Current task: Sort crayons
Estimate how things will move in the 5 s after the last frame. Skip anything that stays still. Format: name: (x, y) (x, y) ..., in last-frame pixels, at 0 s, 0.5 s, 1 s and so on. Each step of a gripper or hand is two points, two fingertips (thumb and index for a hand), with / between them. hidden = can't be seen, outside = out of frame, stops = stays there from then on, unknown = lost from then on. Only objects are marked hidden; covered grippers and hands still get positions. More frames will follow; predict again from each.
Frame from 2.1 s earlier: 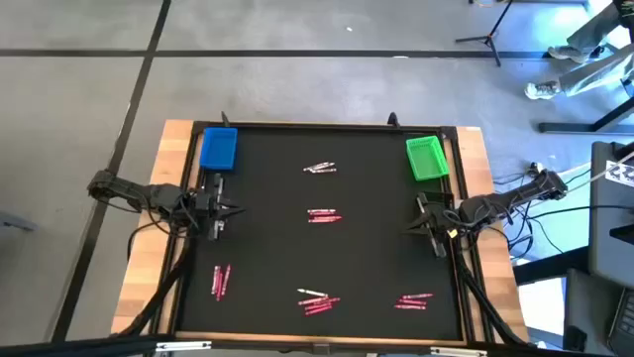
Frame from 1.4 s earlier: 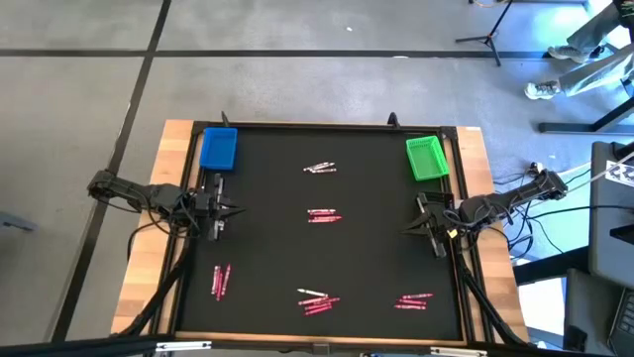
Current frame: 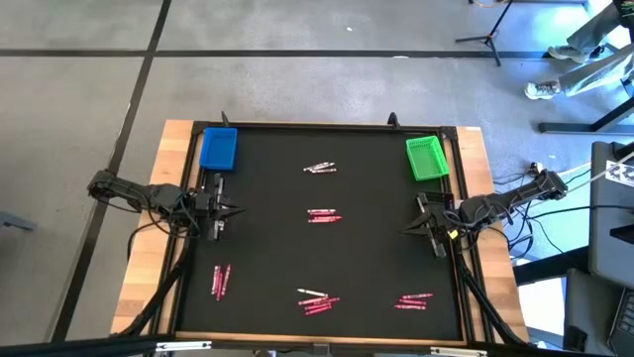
left gripper: (246, 208)/(246, 210) (244, 201)/(244, 203) (243, 195)/(243, 197) (247, 187)/(247, 189) (254, 185)/(254, 187) (256, 185)/(256, 187) (256, 185)/(256, 187) (258, 181)/(258, 186) stops
right gripper: (398, 233)/(398, 231) (399, 217)/(399, 215) (399, 201)/(399, 199) (390, 188)/(390, 186) (362, 184)/(362, 182) (340, 187)/(340, 185) (328, 193)/(328, 190) (323, 202)/(323, 196) (325, 211)/(324, 203) stops

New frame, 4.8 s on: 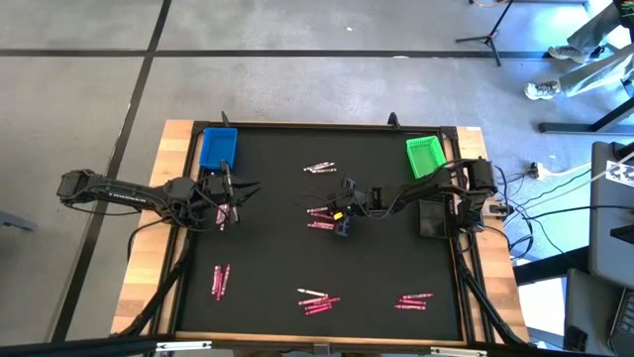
white crayon: (320, 209) (322, 207) (326, 198) (353, 180) (380, 175) (408, 169) (417, 166) (420, 166) (419, 167) hidden hidden
right gripper: (326, 213)/(325, 205) (326, 209)/(326, 206) (332, 201)/(332, 198) (359, 183)/(360, 180) (383, 177)/(384, 174) (407, 170)/(408, 167) (416, 167)/(417, 164) (417, 167)/(421, 163) (412, 165)/(417, 159) (387, 164)/(391, 157) (348, 172)/(350, 164)

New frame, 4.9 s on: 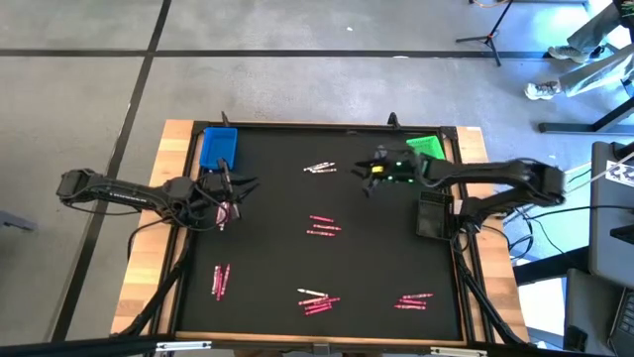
white crayon: (316, 167) (316, 167) (316, 167) (316, 167) (315, 156) (316, 146) stops
right gripper: (352, 172)/(354, 164) (336, 172)/(336, 164) (326, 173)/(325, 166) (327, 175)/(326, 168) (328, 175)/(327, 170) (336, 172)/(336, 168) (355, 167)/(357, 164) (380, 164)/(382, 161) (404, 160)/(407, 157) (411, 162)/(414, 159) (413, 165)/(417, 162)

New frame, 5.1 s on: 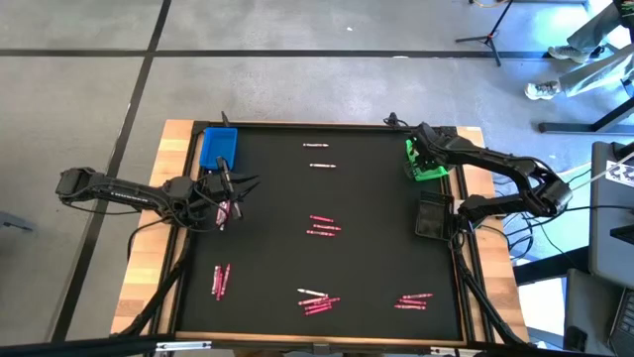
white crayon: (323, 166) (323, 166) (323, 166) (323, 166) (323, 166) (323, 166) (323, 166) (330, 169) (337, 172) (342, 175) (343, 176)
right gripper: (413, 166)/(417, 163) (411, 158)/(416, 154) (393, 151)/(398, 146) (362, 159)/(365, 152) (336, 166)/(339, 159) (331, 168)/(333, 161) (333, 170)/(334, 163) (339, 171)/(340, 164) (344, 173)/(345, 165) (345, 174)/(347, 166) (338, 174)/(340, 166)

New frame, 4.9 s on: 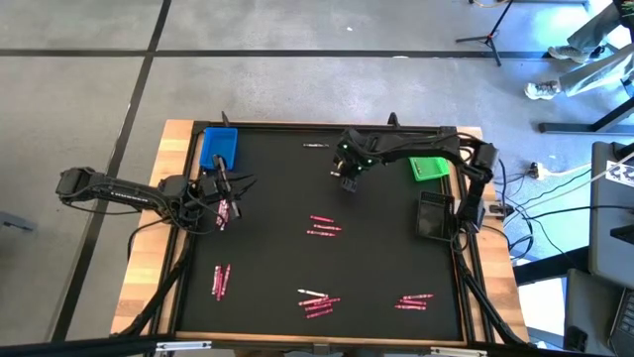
white crayon: (343, 176) (343, 177) (346, 175) (366, 163) (398, 155) (416, 156) (418, 161) stops
right gripper: (338, 174)/(340, 166) (337, 176)/(339, 170) (341, 175)/(342, 171) (362, 163)/(363, 159) (395, 155)/(397, 152) (413, 157)/(416, 154) (416, 162)/(419, 159) (415, 165)/(419, 162) (413, 161)/(419, 157) (399, 152)/(404, 147) (369, 150)/(373, 143)

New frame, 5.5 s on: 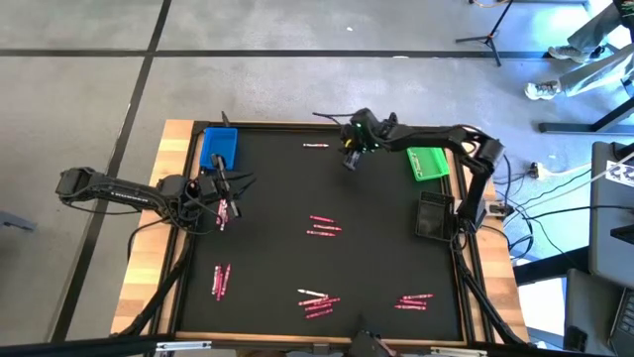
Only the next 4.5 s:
white crayon: (316, 146) (316, 146) (316, 146) (316, 146) (332, 152) (352, 159) (354, 161) (346, 159) (339, 157) (333, 157)
left gripper: (255, 173)/(256, 178) (253, 170)/(255, 176) (252, 167)/(254, 174) (252, 167)/(254, 174) (258, 164)/(260, 171) (271, 165)/(270, 173) (276, 167)/(273, 177) stops
right gripper: (341, 152)/(344, 145) (332, 150)/(333, 143) (323, 149)/(323, 141) (322, 150)/(323, 144) (333, 150)/(337, 148) (352, 154)/(356, 154) (353, 156)/(357, 156) (345, 155)/(349, 155) (338, 154)/(342, 154) (332, 154)/(336, 155)
human hand: outside outside (361, 332)/(363, 320) (362, 328)/(364, 316) (376, 336)/(378, 325) (389, 349)/(392, 339) (387, 353)/(388, 342) (380, 352)/(378, 340) (374, 349)/(367, 335) (369, 342)/(355, 329)

